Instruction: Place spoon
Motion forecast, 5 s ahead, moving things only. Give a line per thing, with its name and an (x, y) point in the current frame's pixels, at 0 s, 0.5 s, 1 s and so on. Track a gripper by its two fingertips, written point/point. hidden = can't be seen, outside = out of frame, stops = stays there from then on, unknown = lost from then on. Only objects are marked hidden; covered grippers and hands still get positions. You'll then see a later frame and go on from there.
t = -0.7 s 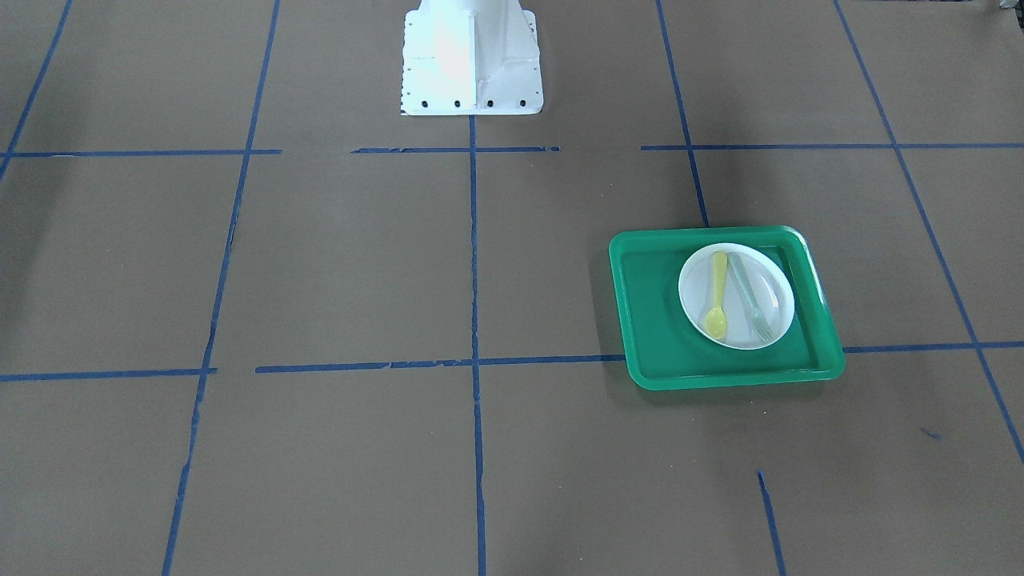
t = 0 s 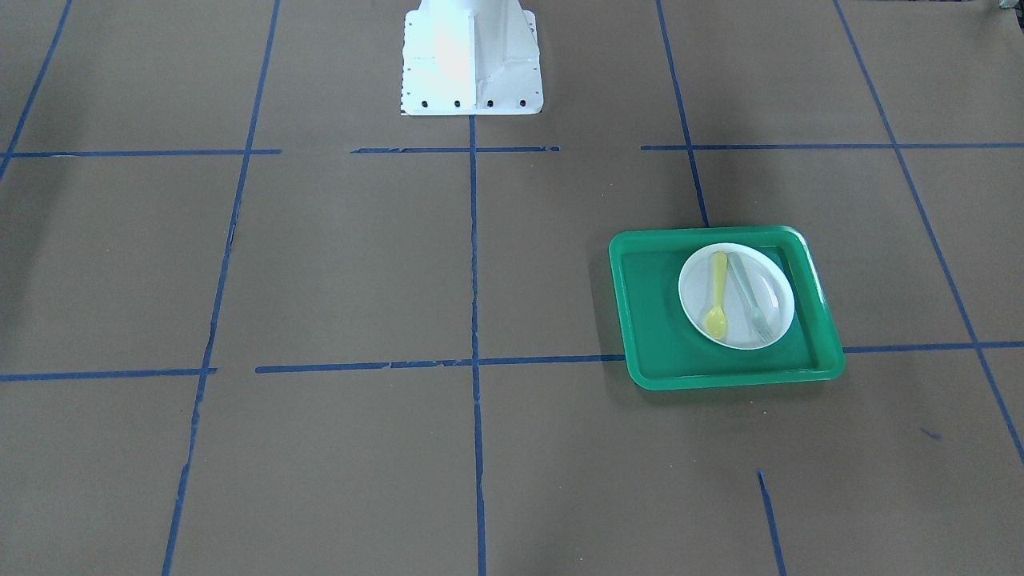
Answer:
yellow spoon: (717, 299) (717, 299) (717, 299) (717, 299) (717, 299) (717, 299) (717, 299) (716, 299) (715, 299) (696, 300) (676, 300)
black robot gripper: outside outside (894, 243)/(962, 264) (837, 258)/(901, 278) (758, 279)/(815, 298) (709, 291)/(760, 308) (703, 290)/(745, 305) (704, 291)/(733, 301) (709, 293)/(723, 298) (689, 292)/(703, 297) (668, 292)/(682, 296)

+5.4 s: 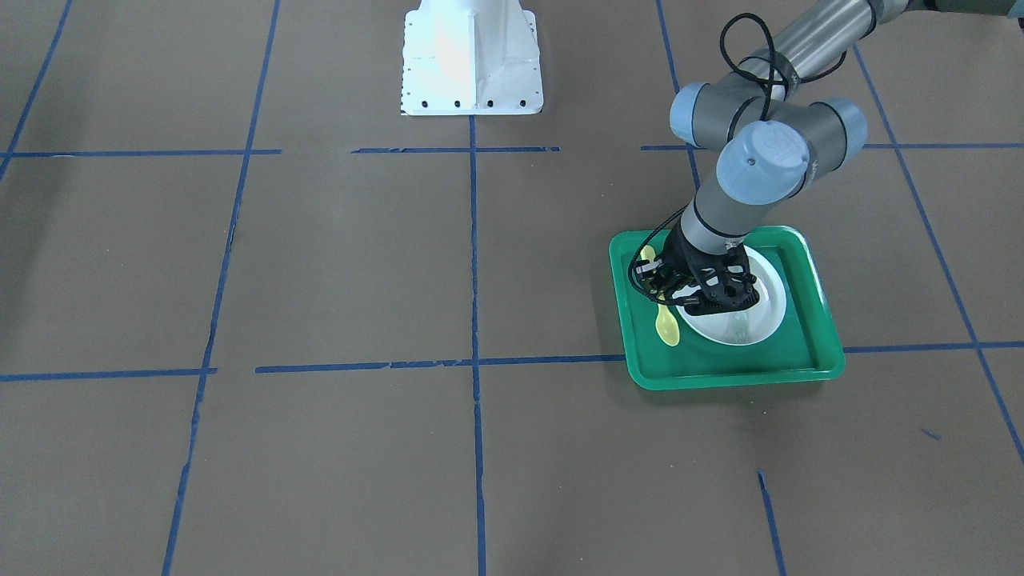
black robot gripper: (651, 291)/(664, 296) (646, 295)/(659, 299) (641, 298)/(655, 303) (637, 300)/(652, 305) (638, 297)/(658, 300) (699, 291)/(738, 293) (784, 285)/(848, 285) outside outside outside outside

